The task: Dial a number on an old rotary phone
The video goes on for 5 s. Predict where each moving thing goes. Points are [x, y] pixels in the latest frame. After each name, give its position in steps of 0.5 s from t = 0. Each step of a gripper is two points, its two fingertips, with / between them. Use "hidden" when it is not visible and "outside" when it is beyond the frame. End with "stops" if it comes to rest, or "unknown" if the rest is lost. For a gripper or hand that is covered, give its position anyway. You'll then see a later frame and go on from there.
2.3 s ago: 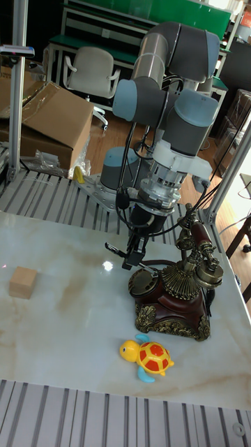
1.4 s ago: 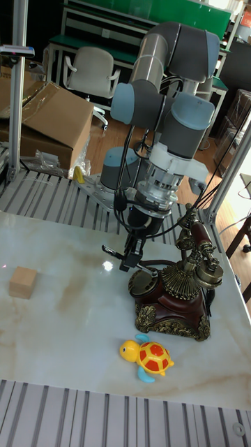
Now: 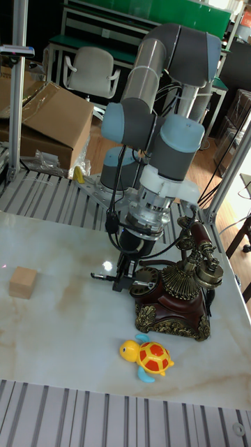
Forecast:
black and clear pen: [122, 280] [120, 285] [119, 280] [117, 270] [115, 265] [112, 260] [111, 257] [113, 258] [116, 259] [119, 258] [123, 257]
black two-finger gripper: [117, 289]/[118, 285] [115, 294]/[116, 289] [113, 289]/[114, 285] [111, 280]/[113, 276] [108, 275]/[110, 270] [105, 269]/[107, 265] [104, 266]/[106, 262] [106, 268]/[108, 263] [108, 268]/[111, 264] [112, 268]/[114, 263] [116, 267]/[118, 262]

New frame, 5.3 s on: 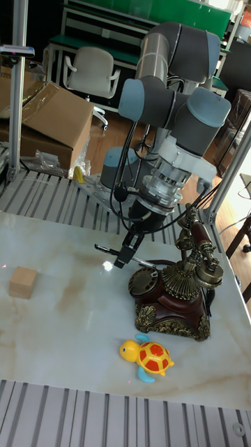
black and clear pen: [125, 256] [113, 265] [91, 270] [76, 274] [69, 277] [60, 279] [52, 281] [47, 282] [47, 282] stops
black two-finger gripper: [118, 266]/[120, 262] [106, 275]/[108, 270] [84, 280]/[87, 275] [69, 285]/[72, 280] [62, 287]/[65, 283] [54, 289]/[56, 285] [45, 291]/[48, 286] [40, 292]/[43, 287] [41, 292]/[43, 287] [41, 292]/[44, 287] [40, 294]/[45, 284]

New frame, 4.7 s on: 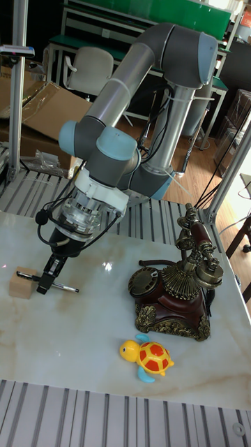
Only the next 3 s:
black two-finger gripper: [41, 292]/[44, 287] [40, 295]/[46, 282] [46, 288]/[52, 277] [58, 273]/[60, 273] [69, 259]/[69, 268] [83, 258]/[83, 268] [97, 257]/[97, 267]

